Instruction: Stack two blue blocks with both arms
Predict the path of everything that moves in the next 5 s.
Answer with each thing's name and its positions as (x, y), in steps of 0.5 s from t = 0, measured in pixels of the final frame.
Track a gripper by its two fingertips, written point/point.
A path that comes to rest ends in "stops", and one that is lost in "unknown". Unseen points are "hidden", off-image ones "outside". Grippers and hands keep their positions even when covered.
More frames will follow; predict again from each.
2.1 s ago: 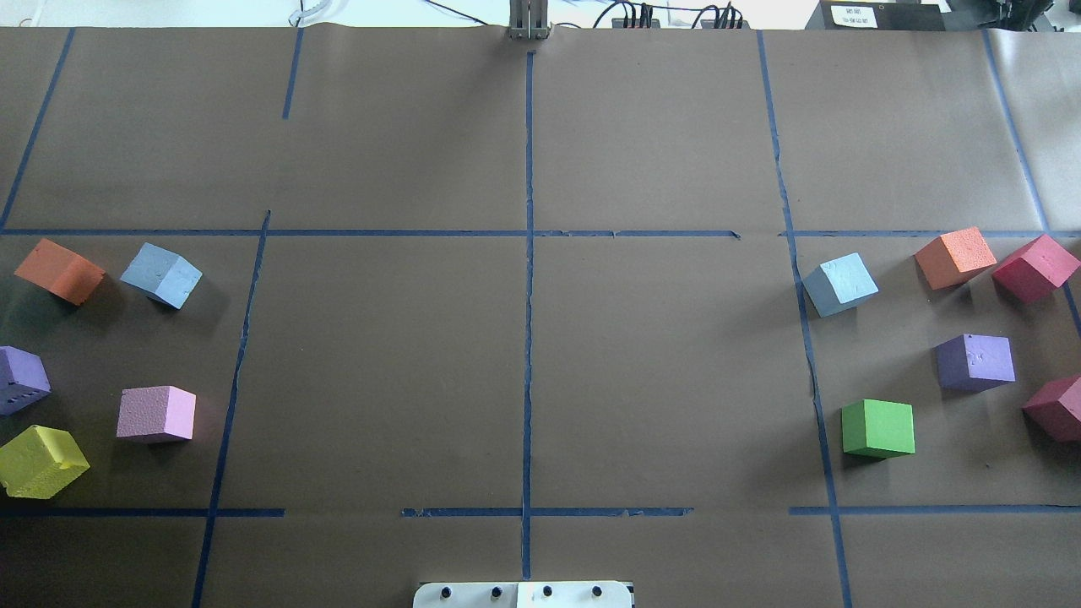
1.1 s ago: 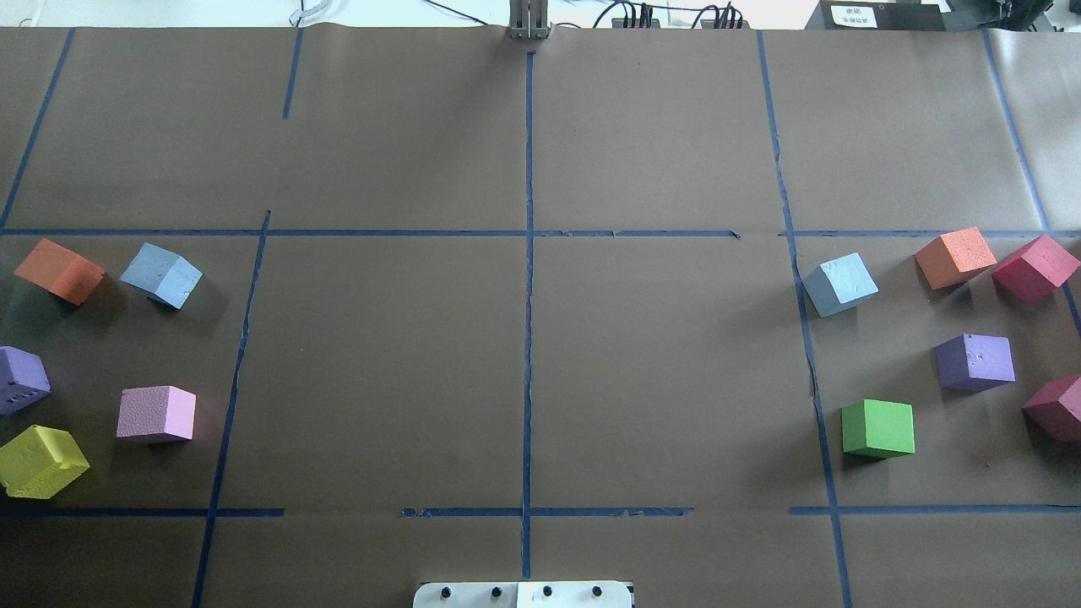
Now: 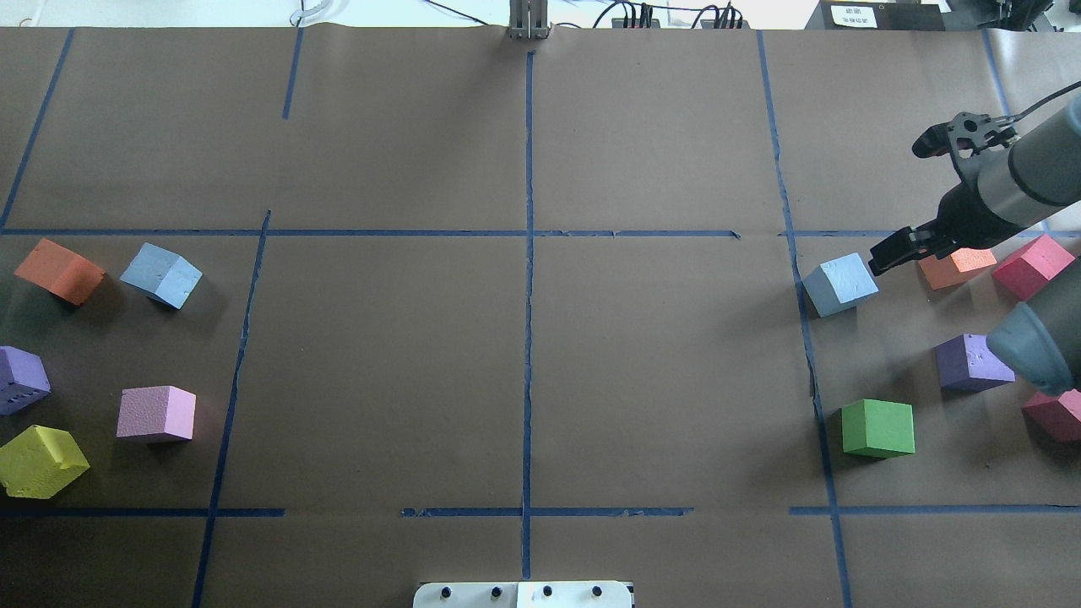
light blue block: (840, 284) (839, 284) (836, 283) (798, 271) (761, 259) (620, 269) (554, 285) (535, 301) stops
robot's right gripper: (881, 268)/(939, 252) (842, 286)/(899, 271) (829, 301)/(883, 285) (819, 297)/(856, 286) (762, 273)/(794, 265) (592, 265)/(629, 271) (528, 293)/(564, 301) (520, 304)/(556, 309) (517, 307)/(553, 310) (511, 311)/(553, 315) (506, 274)/(570, 282)

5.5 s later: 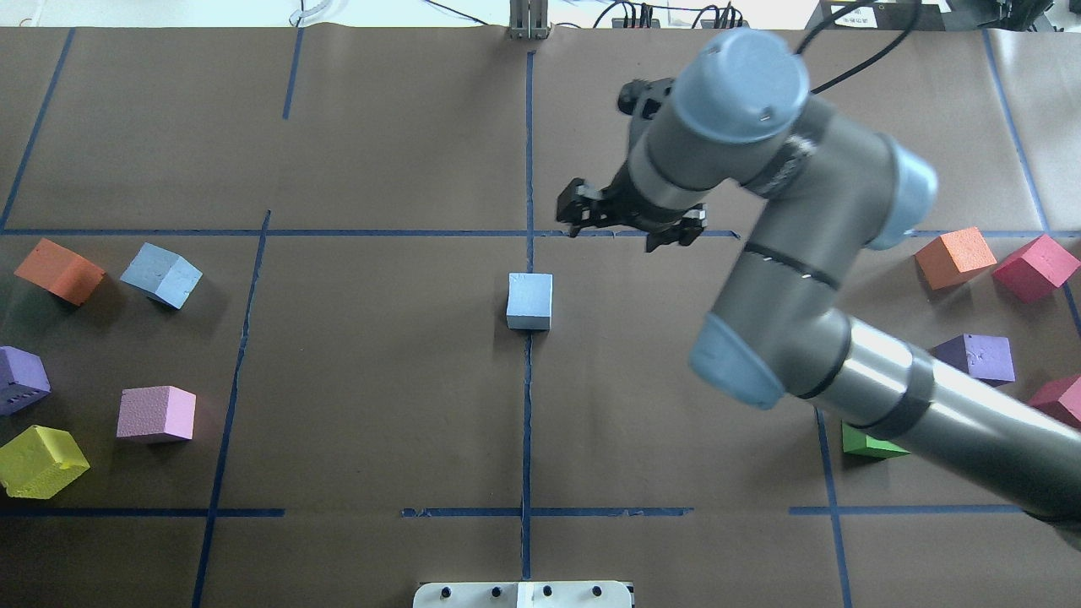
light blue block: (160, 275) (160, 275) (160, 275) (161, 276) (162, 276) (180, 268) (297, 256) (442, 271) (497, 271) (520, 283) (531, 284)
robot's left gripper: outside (77, 249)/(122, 280) (117, 260)/(165, 285) (126, 268)/(177, 289) (141, 270)/(190, 291) (165, 268)/(197, 282) (288, 248)/(322, 251) (446, 270)/(483, 269) (484, 273)/(521, 273) (507, 286)/(543, 285) (517, 282)/(553, 282)
robot's right gripper: (648, 216)/(718, 228) (770, 217)/(838, 221) (781, 223)/(849, 226) (781, 224)/(849, 227) (781, 228)/(848, 231) (778, 231)/(846, 233) (782, 225)/(849, 227) (837, 225)/(907, 229) (861, 238)/(932, 241) stops

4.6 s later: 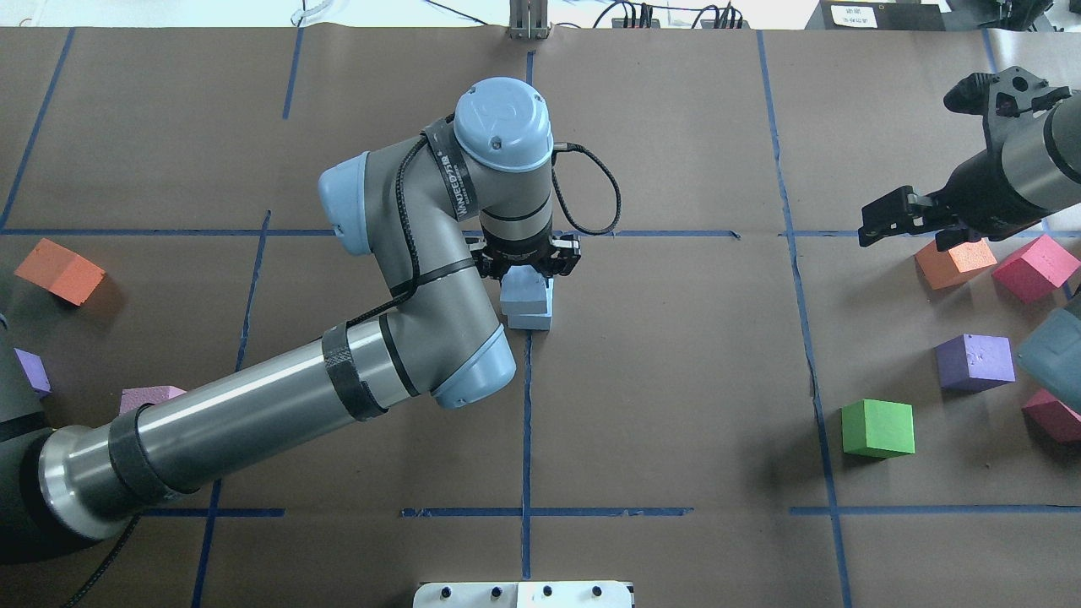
robot's left gripper: (511, 284)/(547, 284) (517, 282)/(553, 282) (515, 284)/(551, 283) (517, 284)/(553, 283) (516, 284)/(552, 284) (514, 285)/(550, 284) (509, 287)/(546, 286) (495, 284)/(560, 283) (477, 279)/(548, 277) (325, 237)/(401, 240) (59, 216)/(127, 240)
robot's right gripper: (863, 240)/(935, 244) (864, 241)/(937, 245) (864, 242)/(937, 246) (864, 242)/(936, 246) (865, 243)/(937, 247) (866, 244)/(938, 248) (866, 244)/(938, 248) (865, 245)/(937, 249) (866, 245)/(937, 249) (885, 232)/(957, 234) (1036, 203)/outside

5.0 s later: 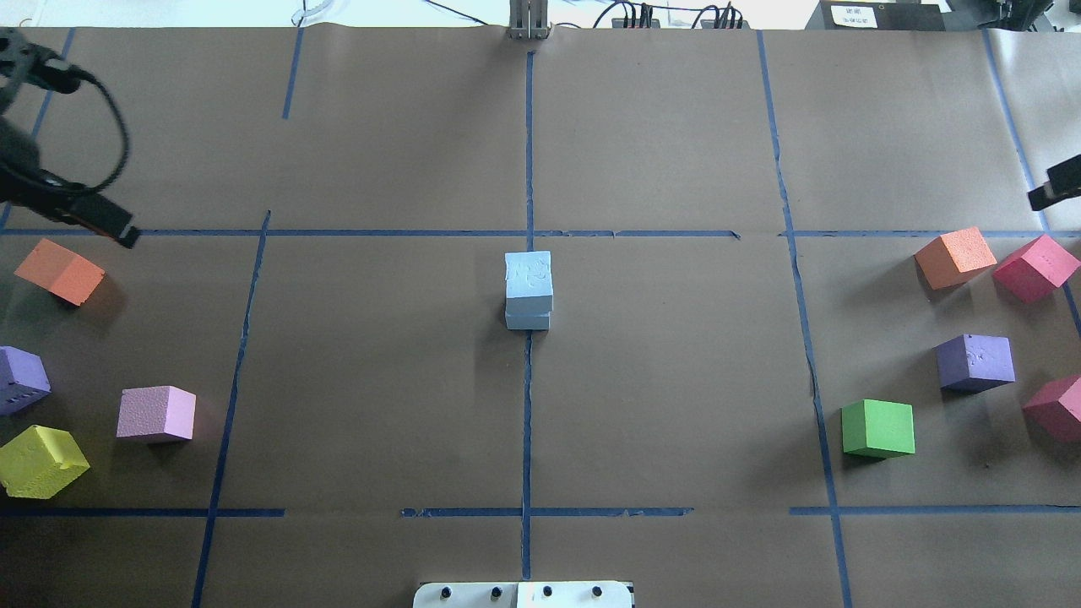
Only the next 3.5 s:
robot's left gripper: (40, 215)/(107, 241) outside outside outside outside outside outside outside
robot's right gripper: (1048, 204)/outside outside outside outside outside outside outside outside

